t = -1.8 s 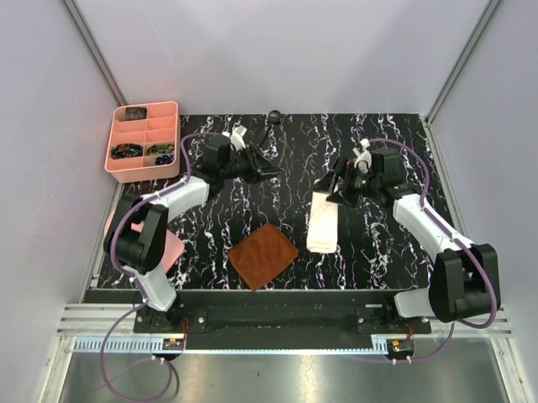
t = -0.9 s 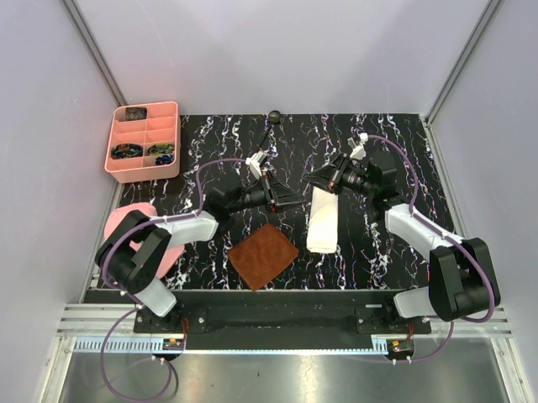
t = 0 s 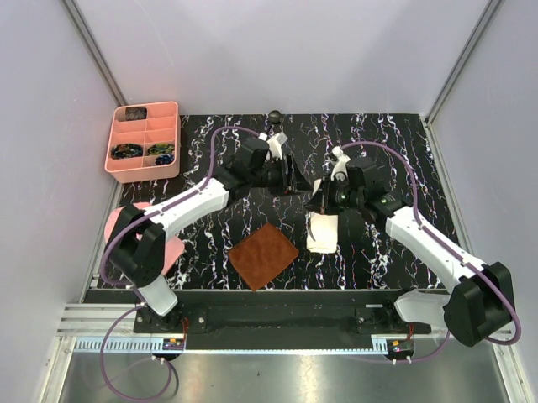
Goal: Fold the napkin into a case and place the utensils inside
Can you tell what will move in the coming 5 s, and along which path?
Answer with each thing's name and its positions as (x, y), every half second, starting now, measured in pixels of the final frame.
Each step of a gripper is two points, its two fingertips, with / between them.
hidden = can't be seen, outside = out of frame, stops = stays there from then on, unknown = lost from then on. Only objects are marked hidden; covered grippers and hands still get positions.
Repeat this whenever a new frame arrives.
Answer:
metal fork: (310, 222) (307, 210) (306, 218) (310, 224) (329, 239) (329, 234) (326, 229) (327, 225) (328, 218) (329, 210) (329, 205)
robot's left gripper: (302, 192)/(312, 189) (314, 189)/(314, 189) (315, 191)/(315, 191) (312, 192)/(319, 190) (314, 194)/(315, 194) (319, 205)/(319, 205) (320, 210)/(320, 210) (319, 212)/(319, 212) (320, 221)/(320, 221) (317, 231)/(317, 231) (318, 231)/(318, 231)
robot's right gripper: (305, 208)/(305, 208) (302, 222)/(319, 220) (304, 244)/(313, 245) (314, 248)/(314, 248) (326, 264)/(326, 264) (326, 252)/(326, 252) (324, 251)/(324, 251) (325, 243)/(325, 243) (326, 237)/(326, 237) (328, 231)/(328, 231) (328, 226)/(328, 226)

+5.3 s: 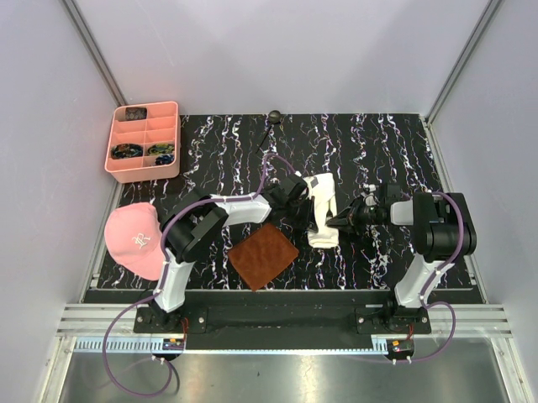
robot's left gripper: (318, 231)/(318, 231) (310, 219)/(321, 220) (259, 155)/(281, 157) (249, 140)/(269, 150) (238, 150)/(257, 154) (223, 134)/(236, 128) (232, 137)/(243, 130) (233, 127)/(244, 121) (233, 124)/(244, 117) stops
robot's right gripper: (328, 223)/(329, 224) (335, 218)/(343, 228) (334, 183)/(349, 191) (325, 175)/(341, 182) (302, 162)/(312, 167) (258, 137)/(262, 140) (256, 138)/(256, 138) (257, 144)/(257, 144) (258, 148)/(258, 148) (270, 163)/(270, 163) (271, 151)/(277, 153)

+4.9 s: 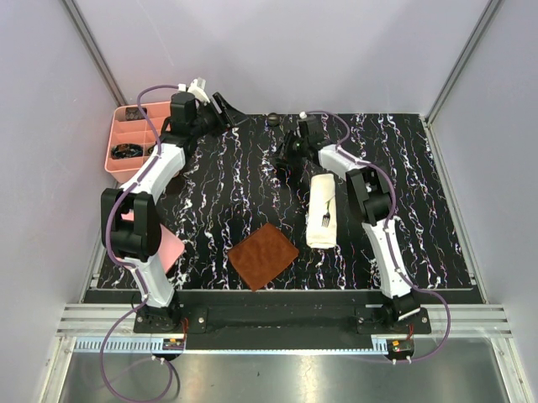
black spoon: (273, 136) (273, 136) (273, 135) (274, 138) (277, 149) (280, 162) (282, 175) (285, 188) (272, 182) (276, 201) (271, 198)
robot's left gripper: (236, 123)/(246, 116) (237, 122)/(247, 115) (239, 122)/(248, 116) (240, 122)/(248, 116) (242, 125)/(249, 119) (256, 156)/(264, 150) (258, 158)/(266, 152) (234, 172)/(249, 160) (236, 184)/(248, 176) (247, 193)/(255, 189) (249, 193)/(249, 193)
robot's right gripper: (273, 158)/(277, 160) (268, 143)/(277, 146) (265, 144)/(270, 148) (267, 149)/(267, 149) (271, 165)/(271, 165) (288, 198)/(288, 198) (284, 192)/(291, 192) (293, 190)/(293, 190) (284, 186)/(284, 186) (285, 209)/(285, 209) (278, 203)/(302, 191)

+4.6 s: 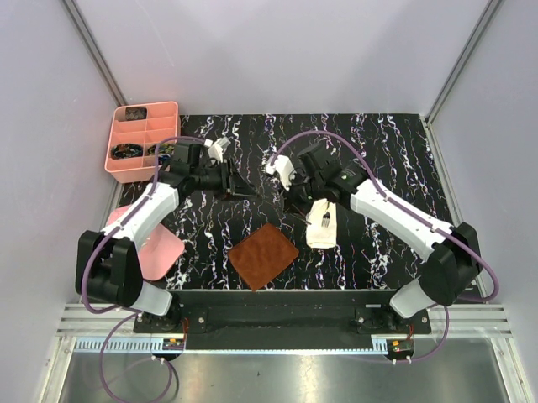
black spoon: (277, 203) (271, 198) (266, 193) (262, 190) (262, 192) (275, 214) (287, 236) (293, 248) (293, 245) (293, 235) (297, 227)
robot's left gripper: (251, 196)/(256, 194) (249, 196)/(249, 196) (247, 189)/(247, 189) (251, 191)/(251, 191) (241, 198)/(245, 197) (239, 183)/(258, 184) (274, 199)/(280, 201) (290, 201)/(293, 200) (296, 198)/(296, 198) (289, 183)/(289, 183) (294, 184)/(297, 183)
robot's right gripper: (285, 210)/(285, 210) (279, 200)/(304, 198) (277, 181)/(294, 194) (275, 183)/(290, 199) (269, 177)/(269, 177) (284, 213)/(284, 213) (284, 230)/(284, 230) (284, 233)/(284, 233) (284, 236)/(293, 230) (297, 254)/(304, 257) (300, 250)/(300, 250)

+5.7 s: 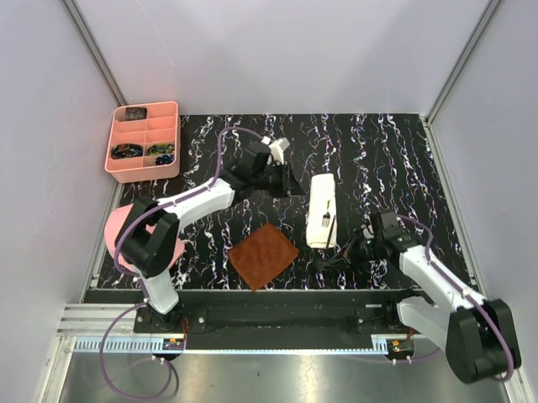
black spoon: (327, 243) (323, 240) (321, 234) (322, 230) (322, 225) (321, 221) (320, 216) (319, 211) stops
robot's left gripper: (303, 194)/(305, 194) (312, 204)/(313, 204) (314, 209)/(314, 209) (316, 213)/(316, 213) (316, 218)/(316, 218) (315, 221)/(315, 221) (313, 223)/(313, 223) (312, 227)/(312, 227) (312, 231)/(312, 231) stops
robot's right gripper: (327, 265)/(327, 265) (326, 262)/(326, 262) (326, 259)/(326, 259) (326, 256)/(326, 256) (326, 248)/(326, 248) (325, 241)/(325, 241) (324, 237)/(324, 237) (323, 231)/(323, 231) stops

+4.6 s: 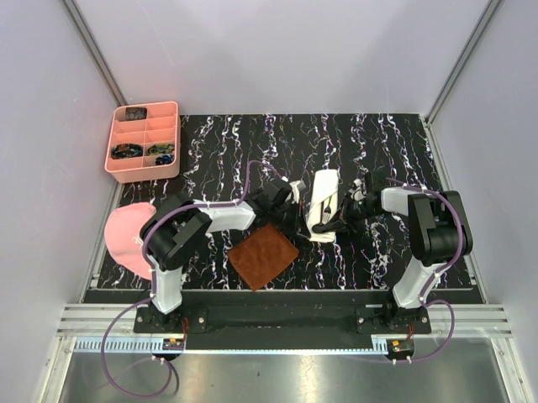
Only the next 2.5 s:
robot's left gripper: (310, 236)/(310, 236) (311, 229)/(311, 229) (311, 234)/(311, 234) (312, 234)/(312, 234) (309, 226)/(314, 226) (281, 217)/(294, 222)
robot's right gripper: (324, 229)/(324, 229) (324, 228)/(324, 228) (323, 223)/(323, 223) (323, 221)/(323, 221) (322, 201)/(338, 213) (337, 197)/(358, 204)

